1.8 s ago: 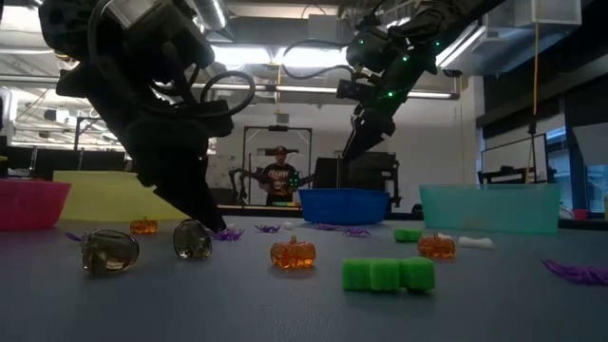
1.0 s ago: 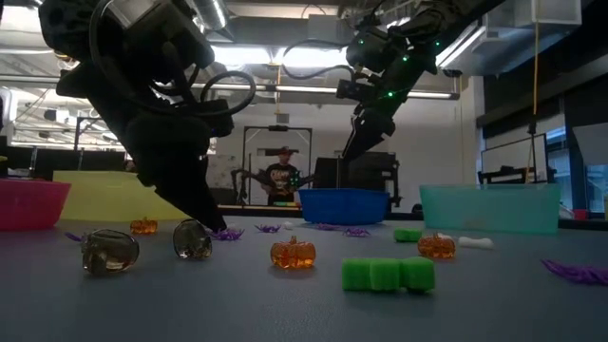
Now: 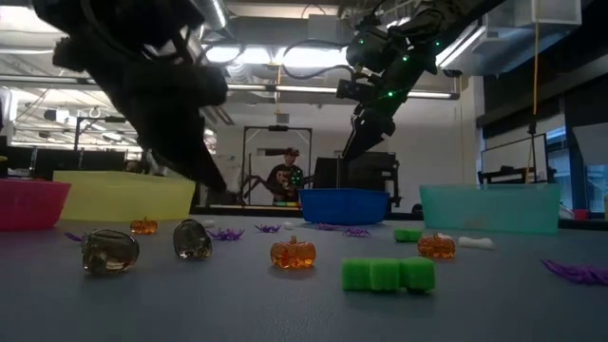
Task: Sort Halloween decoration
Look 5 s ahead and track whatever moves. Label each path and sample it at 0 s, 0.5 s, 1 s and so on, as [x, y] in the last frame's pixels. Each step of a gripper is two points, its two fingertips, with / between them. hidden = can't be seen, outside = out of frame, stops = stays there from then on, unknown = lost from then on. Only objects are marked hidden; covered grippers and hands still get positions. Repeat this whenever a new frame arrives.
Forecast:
robot's left gripper: [222, 188]/[222, 187] [109, 126]/[109, 125] outside outside [61, 131]/[57, 112] [218, 52]/[213, 31] [249, 129]/[244, 119] [240, 193]/[229, 191] [238, 221]/[228, 222] [240, 223]/[232, 224] [233, 245]/[223, 247]

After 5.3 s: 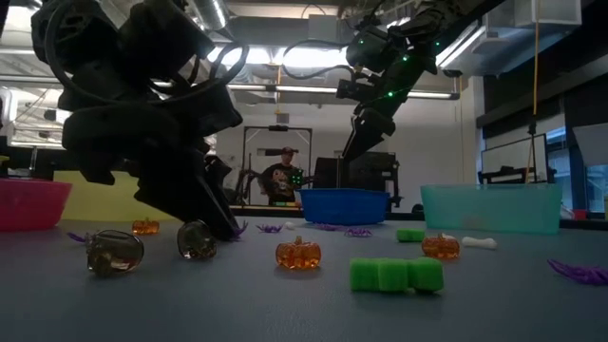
purple toy spider: [234, 231] [234, 227] [233, 224] [224, 200] [199, 110] hidden hidden hidden hidden hidden hidden
robot's left gripper: [230, 248]/[221, 250] [230, 247]/[225, 248] [229, 245]/[227, 245] [234, 214]/[234, 214] [155, 101]/[155, 101] outside outside outside outside outside outside
robot's right gripper: [345, 161]/[344, 157] [345, 161]/[344, 157] [345, 161]/[344, 157] [345, 161]/[344, 157] [345, 161]/[344, 157] [345, 161]/[344, 157] [345, 161]/[344, 157] [345, 161]/[345, 157] [346, 138]/[340, 136] [363, 122]/[348, 124] [403, 153]/[379, 157]

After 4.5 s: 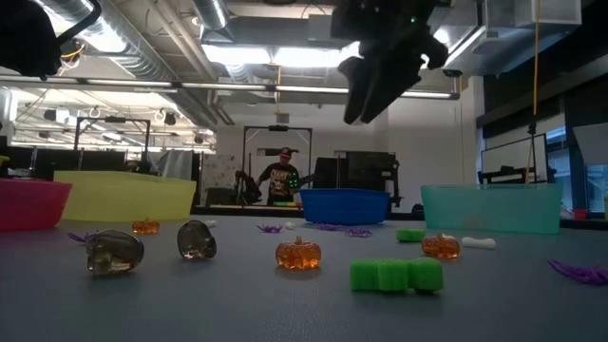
green toy candy: [409, 235] [409, 235] [409, 235] [409, 235] [409, 235] [409, 235] [409, 235] [367, 201] [289, 111] [227, 82] [186, 113]
robot's left gripper: outside outside outside outside outside outside outside outside outside [8, 130]/outside [14, 131]/outside
robot's right gripper: [363, 122]/[348, 124] [403, 153]/[379, 157] [419, 197]/[391, 197] [420, 222]/[393, 219] [418, 224]/[396, 222] [416, 231]/[400, 229] [415, 251]/[402, 248] [387, 231]/[381, 230] [266, 106]/[265, 106] [231, 70]/[233, 71] [181, 112]/[184, 113]

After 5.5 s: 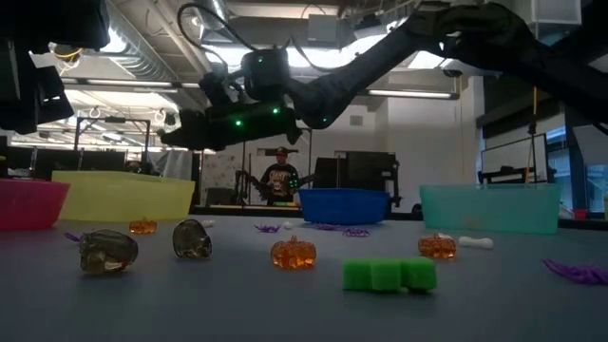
robot's left gripper: [23, 131]/[0, 101] [23, 131]/[0, 101] [77, 130]/[66, 106] [172, 121]/[171, 102] [205, 117]/[204, 102] stops
robot's right gripper: [165, 139]/[169, 139] [163, 145]/[176, 145] [190, 123]/[199, 124] [273, 85]/[272, 88] [348, 74]/[341, 85] [405, 128]/[399, 138] [369, 143]/[360, 153] [387, 146]/[361, 151] [462, 225]/[411, 219] [463, 269]/[412, 258] [463, 267]/[411, 258]

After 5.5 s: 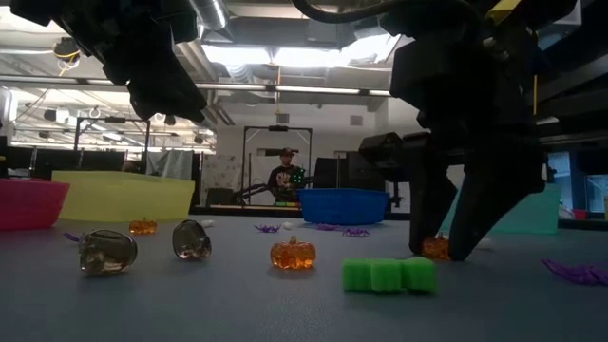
orange translucent pumpkin: [437, 247] [433, 247] [457, 188] [467, 159] [477, 166] [485, 178] [486, 188] [493, 224] stops
robot's left gripper: [205, 119]/[204, 105] [205, 119]/[204, 105] [205, 119]/[204, 106] [206, 118]/[204, 105] [209, 119]/[208, 107] [209, 118]/[208, 107] [209, 118]/[208, 106] [209, 119]/[208, 107] [233, 55]/[223, 36] [272, 42]/[256, 17] [250, 156]/[224, 145]
robot's right gripper: [453, 266]/[426, 261] [445, 256]/[418, 251] [467, 195]/[442, 195] [478, 157]/[461, 160] [482, 166]/[474, 165] [490, 176]/[485, 175] [490, 176]/[484, 175] [492, 176]/[482, 174] [479, 175]/[470, 173] stops

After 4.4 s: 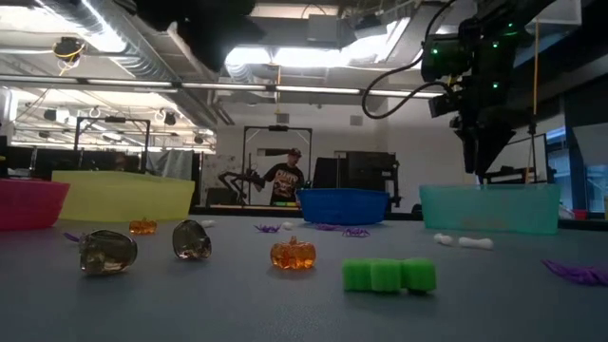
smoky translucent skull: [192, 239] [192, 239] [192, 239] [192, 239] [192, 239] [200, 237] [257, 203] [349, 139] hidden hidden hidden
robot's left gripper: [264, 32]/[250, 7] [252, 135]/[226, 121] [232, 191]/[204, 187] [219, 213]/[188, 211] [207, 251]/[178, 255] [202, 251]/[187, 253] [258, 221]/[251, 220] [358, 119]/[362, 117] [334, 125]/[338, 124] [333, 153]/[338, 152] [330, 151]/[340, 149]
robot's right gripper: [479, 175]/[470, 173] [479, 175]/[470, 173] [478, 175]/[470, 173] [478, 175]/[469, 173] [477, 175]/[469, 173] [477, 175]/[469, 173] [477, 175]/[469, 173] [477, 174]/[468, 174] [461, 171]/[454, 171] stops

